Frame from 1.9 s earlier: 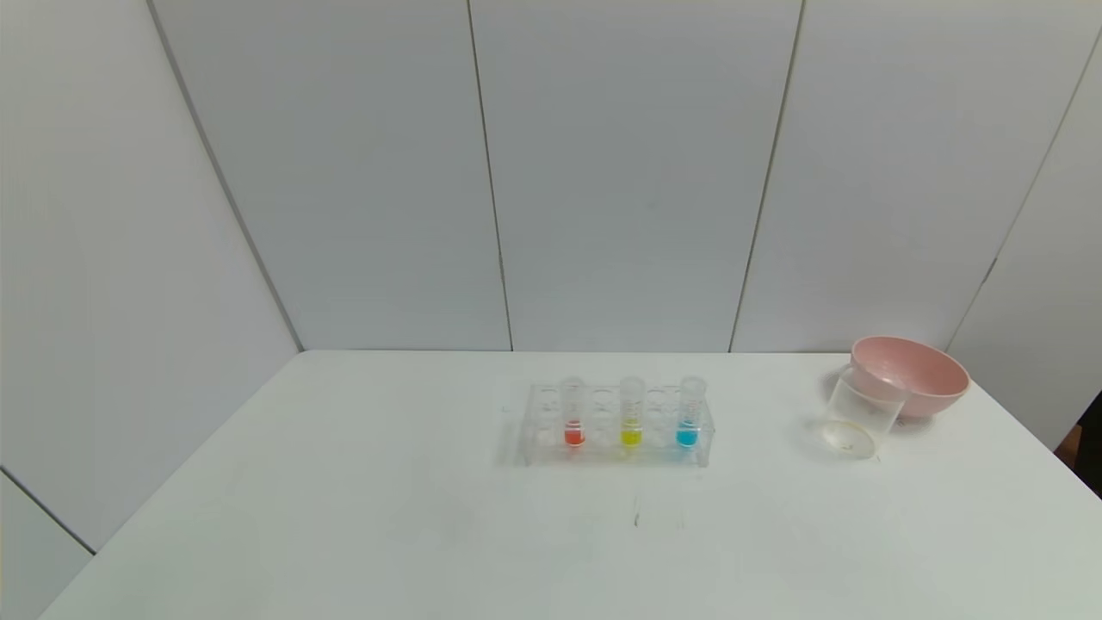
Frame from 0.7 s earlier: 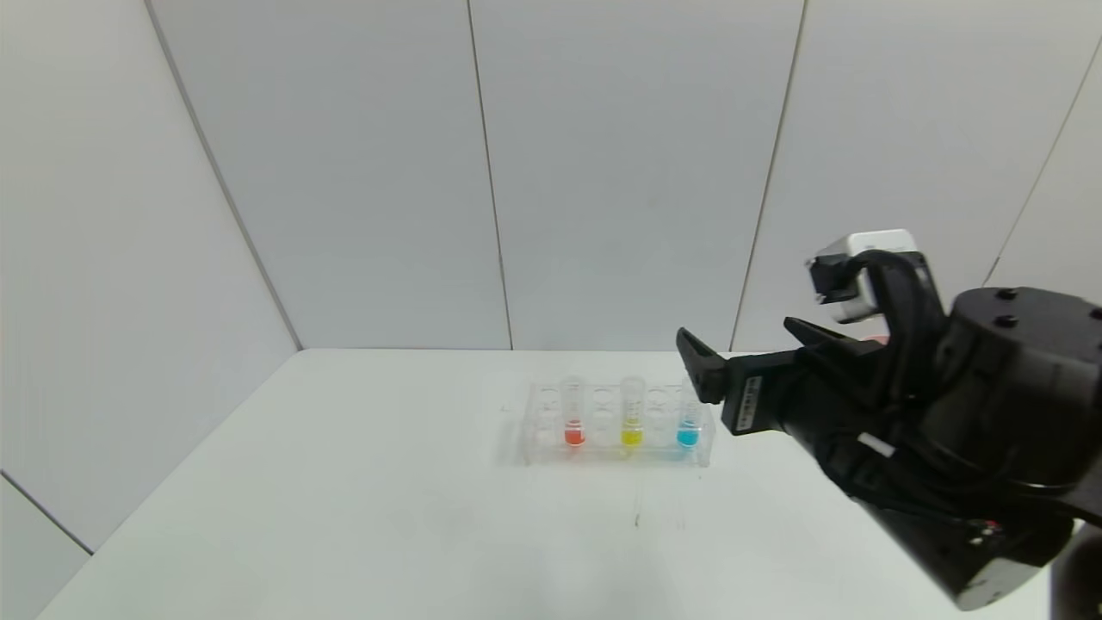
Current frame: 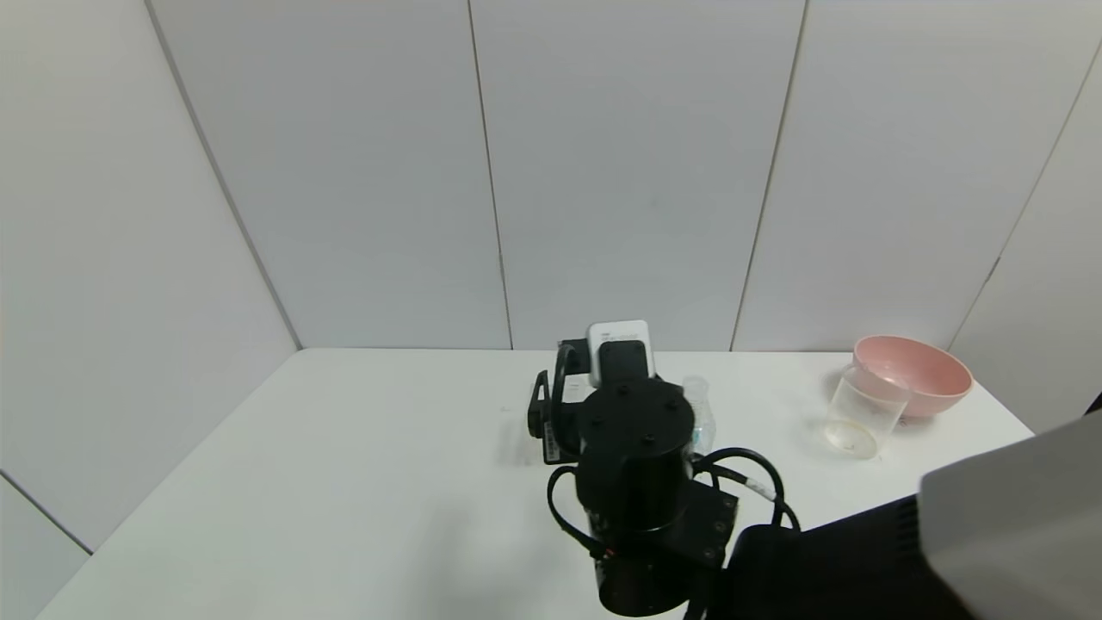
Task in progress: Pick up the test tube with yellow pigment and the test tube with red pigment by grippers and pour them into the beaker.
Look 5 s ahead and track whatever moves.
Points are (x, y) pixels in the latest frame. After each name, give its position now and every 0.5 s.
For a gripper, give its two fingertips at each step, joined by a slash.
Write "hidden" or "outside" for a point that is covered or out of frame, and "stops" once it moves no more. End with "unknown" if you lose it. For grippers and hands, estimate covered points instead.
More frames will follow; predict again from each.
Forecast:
test tube with red pigment: hidden hidden hidden hidden hidden hidden hidden hidden (837, 269) (968, 275) (964, 304)
robot's right gripper: (565, 368)/(661, 363) (531, 395)/(613, 390) (537, 391)/(611, 390) (544, 393)/(611, 391) (565, 395)/(586, 394) (567, 390)/(588, 389) (568, 354)/(590, 354) (633, 263)/(658, 265) (811, 251)/(835, 252) (935, 261)/(956, 252) (931, 310)/(948, 292)

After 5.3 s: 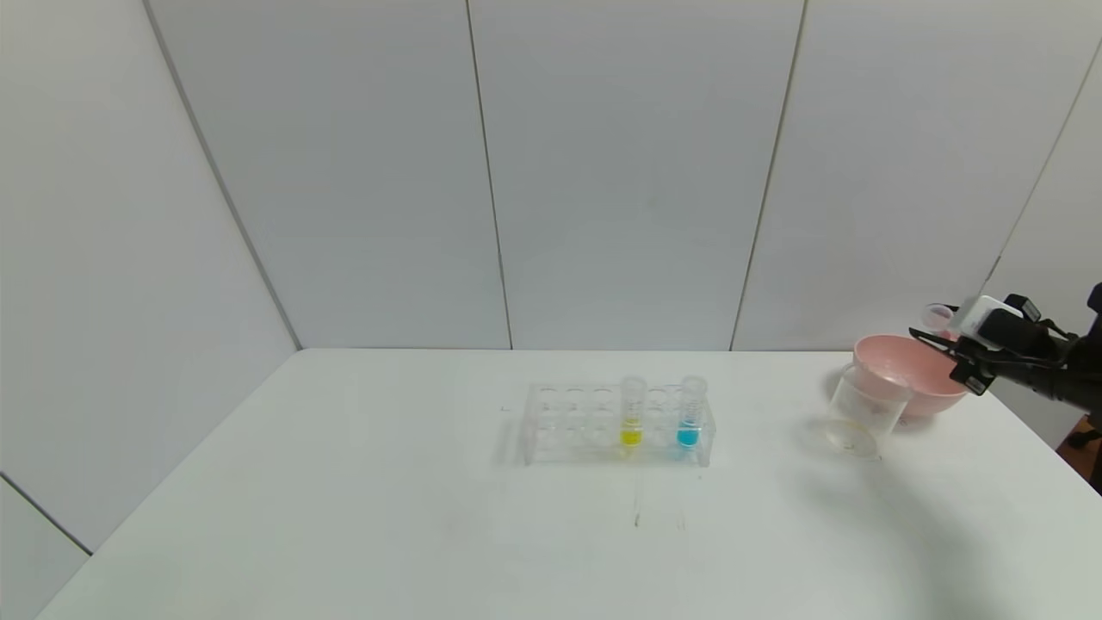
test tube with red pigment: (956, 324) (951, 329) (947, 323) (945, 319) (944, 315) (946, 314) (945, 293) (944, 295) (941, 323) (920, 355) (892, 372)
robot's right gripper: (918, 331)/(932, 312) (927, 335)/(937, 315) (921, 326)/(930, 305) (919, 323)/(925, 303) (925, 317)/(930, 297) (929, 316)/(934, 296) (923, 289)/(935, 268) (924, 277)/(945, 269) (926, 307)/(946, 310) (914, 322)/(951, 328) (923, 290)/(981, 297)

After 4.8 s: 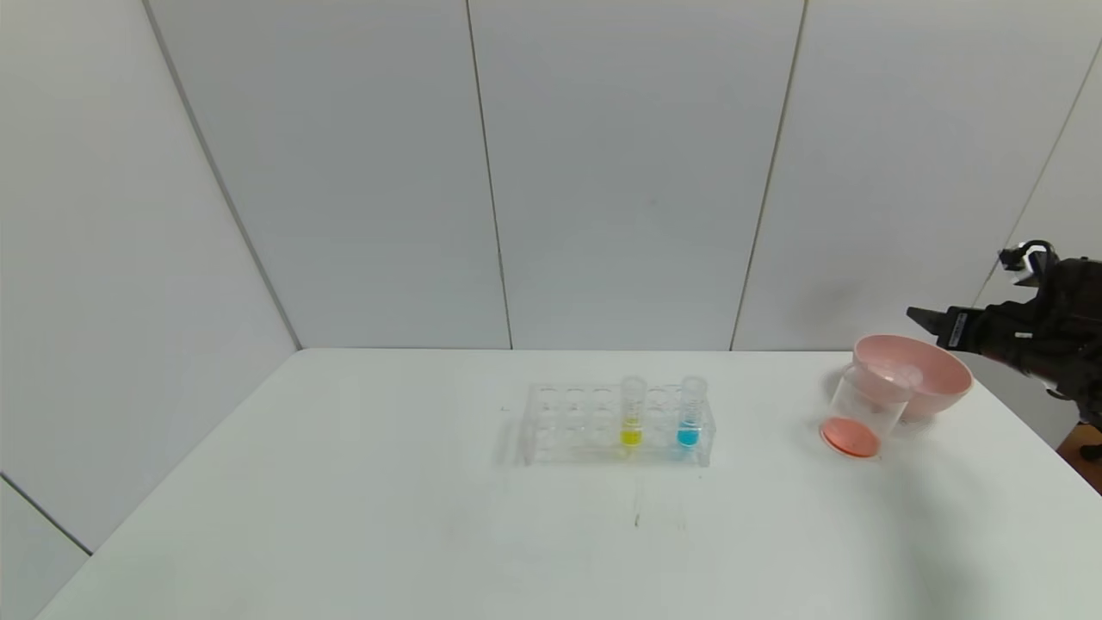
test tube with yellow pigment: (632, 415) (632, 415) (632, 415) (632, 415) (632, 415) (632, 415) (632, 415) (632, 415) (635, 391) (685, 331) (791, 293)
robot's right gripper: (914, 314)/(965, 320) (898, 245)/(965, 253) (758, 320)/(845, 319) (675, 446)/(766, 426) (607, 444)/(689, 433) (592, 422)/(665, 414) (606, 410)/(648, 406) (616, 413)/(635, 410) (619, 390)/(639, 387) (652, 325)/(673, 323) (793, 280)/(814, 278)

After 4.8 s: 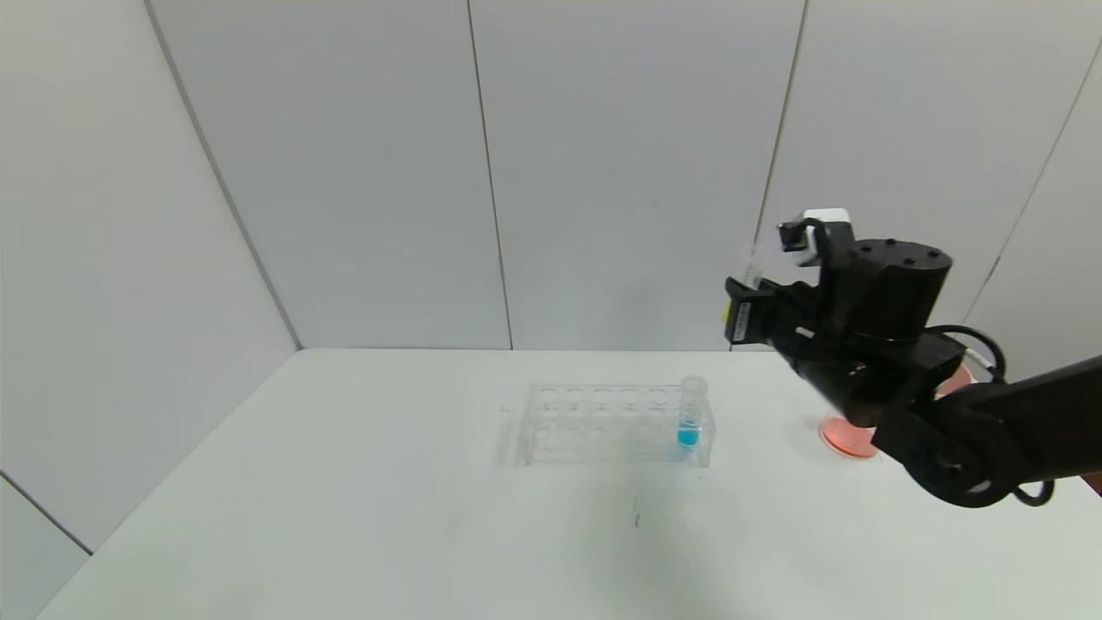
test tube with yellow pigment: (744, 288) (861, 302) (978, 317) (964, 325) (959, 325) (950, 314) stops
robot's right gripper: (728, 286)/(750, 285) (898, 284)/(919, 282) (968, 319)/(990, 309) (950, 333)/(968, 317) (942, 333)/(956, 315) (930, 321)/(942, 302) (929, 322)/(940, 303) (935, 321)/(945, 302) stops

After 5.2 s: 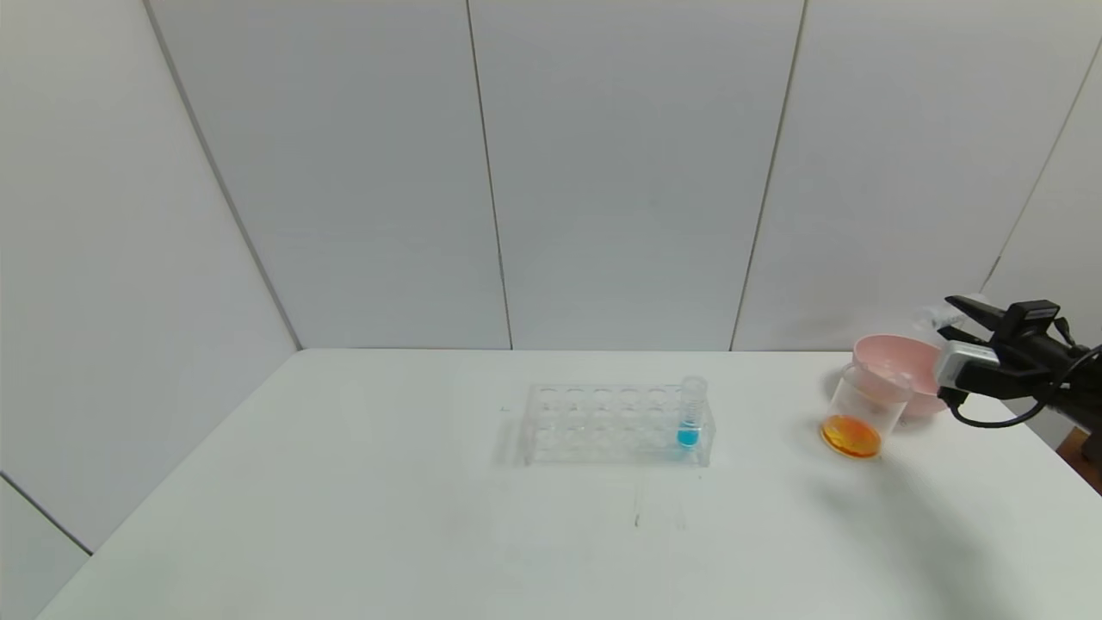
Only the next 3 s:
test tube with yellow pigment: (950, 312) (948, 305) (938, 336) (926, 367) (921, 379) stops
robot's right gripper: (942, 322)/(951, 304) (930, 307)/(950, 297) (930, 327)/(949, 327) (918, 328)/(965, 328) (964, 277)/(1037, 277) outside outside

